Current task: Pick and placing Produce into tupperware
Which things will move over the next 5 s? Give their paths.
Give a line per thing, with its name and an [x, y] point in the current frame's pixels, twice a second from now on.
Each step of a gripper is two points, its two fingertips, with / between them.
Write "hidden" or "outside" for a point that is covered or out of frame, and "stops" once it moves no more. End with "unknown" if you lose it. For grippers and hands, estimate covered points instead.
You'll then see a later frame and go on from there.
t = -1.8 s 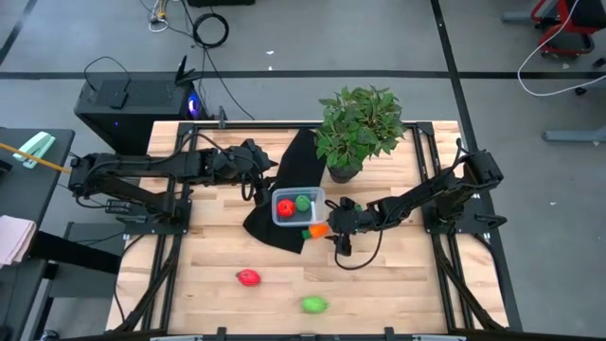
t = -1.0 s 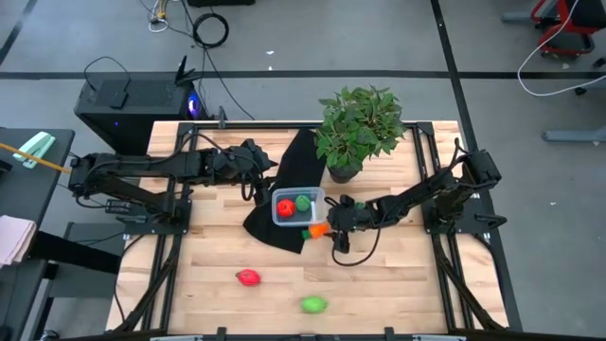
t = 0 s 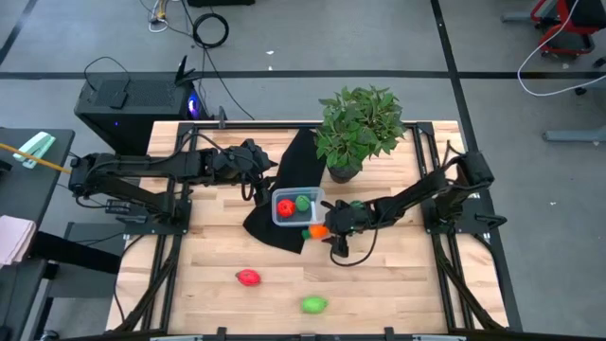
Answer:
orange toy carrot: [316, 231] [317, 234] [317, 237] [315, 241] [311, 248] [313, 245] [316, 241] stops
robot's right gripper: [323, 241]/[324, 227] [322, 240]/[323, 228] [323, 241]/[323, 233] [325, 245]/[325, 238] [331, 229]/[331, 223] [339, 256]/[336, 248] [322, 258]/[324, 245] [344, 256]/[348, 243] [326, 258]/[332, 243] [320, 250]/[327, 234] [318, 246]/[325, 231]

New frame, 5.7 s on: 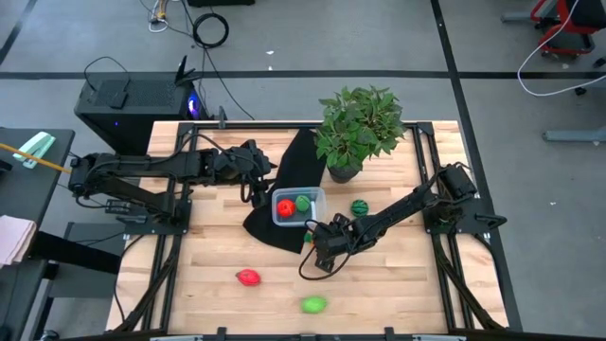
orange toy carrot: [317, 240] [316, 243] [310, 246] [306, 230] [304, 210] [305, 206] [303, 208] [302, 209] [301, 210] [301, 212] [300, 218]
robot's right gripper: [317, 251]/[324, 236] [319, 249]/[323, 241] [315, 253]/[318, 244] [301, 224]/[302, 213] [307, 215]/[308, 205] [307, 214]/[308, 204] [307, 215]/[308, 205] stops

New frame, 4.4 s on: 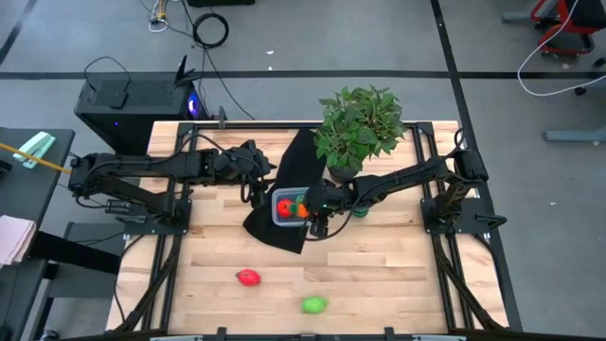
robot's right gripper: [306, 218]/[308, 208] [307, 220]/[310, 208] [297, 227]/[299, 214] [320, 279]/[319, 265] [326, 298]/[325, 282] [313, 307]/[311, 289] [315, 326]/[310, 308] [320, 330]/[315, 315] [312, 292]/[309, 277] [294, 243]/[295, 229] [293, 218]/[296, 205]

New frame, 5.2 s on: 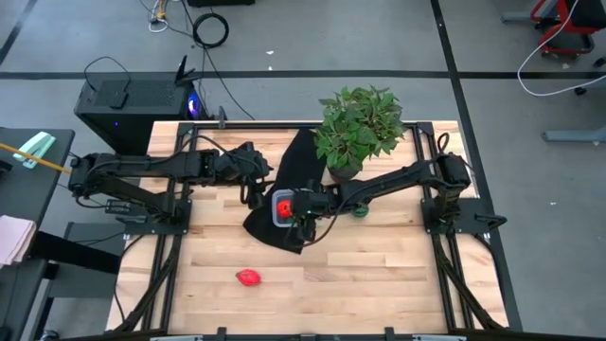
robot's right gripper: [295, 220]/[298, 207] [295, 223]/[299, 208] [285, 223]/[288, 208] [337, 252]/[342, 237] [369, 235]/[381, 230] [374, 226]/[386, 217] [362, 218]/[379, 208] [354, 212]/[368, 199] [353, 222]/[363, 204] [348, 219]/[355, 198] [345, 222]/[351, 202]

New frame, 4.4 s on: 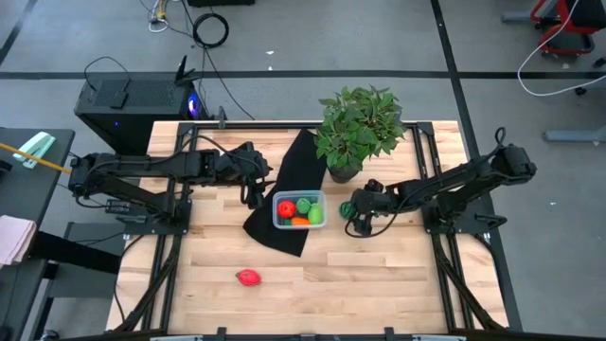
striped toy watermelon: [347, 210] hidden hidden hidden hidden [328, 220] hidden hidden hidden [306, 216] [306, 216]
robot's left gripper: [273, 170]/[275, 181] [273, 170]/[275, 181] [272, 170]/[275, 182] [272, 170]/[275, 181] [272, 170]/[275, 181] [273, 170]/[275, 181] [273, 170]/[275, 181] [273, 170]/[275, 181] [273, 170]/[275, 181] [273, 189]/[273, 201] [257, 241]/[253, 254]
robot's right gripper: [349, 220]/[357, 199] [345, 219]/[352, 199] [336, 223]/[342, 205] [341, 224]/[346, 208] [339, 231]/[342, 213] [318, 231]/[321, 211] [302, 214]/[307, 195] [302, 218]/[307, 199] [304, 224]/[309, 203] [330, 281]/[331, 262] [352, 281]/[357, 265]

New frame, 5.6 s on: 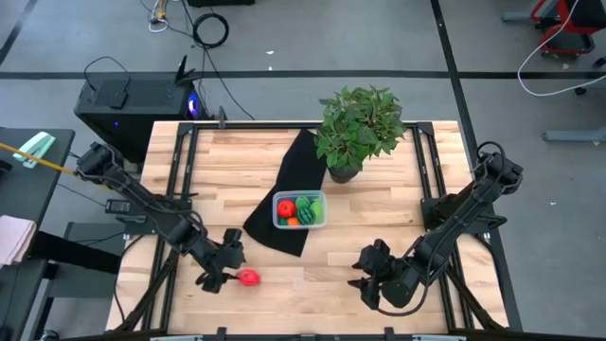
pinkish-red toy fruit: [248, 278] [248, 278] [248, 278] [248, 278] [249, 278] [249, 278] [251, 278] [252, 278] [274, 258] [288, 223] [288, 209]
robot's left gripper: [245, 264]/[239, 280] [250, 272]/[244, 289] [249, 267]/[243, 285] [250, 265]/[241, 289] [256, 270]/[247, 295] [256, 270]/[248, 292] [257, 269]/[251, 289] [257, 271]/[252, 286] [280, 261]/[276, 277] [296, 209]/[295, 225] [290, 201]/[289, 218]
robot's right gripper: [348, 282]/[353, 267] [347, 279]/[353, 267] [346, 280]/[352, 268] [342, 276]/[349, 264] [342, 276]/[349, 264] [342, 276]/[349, 264] [342, 276]/[349, 264] [342, 276]/[349, 264] [342, 276]/[349, 264] [342, 276]/[349, 264] [340, 271]/[347, 259]

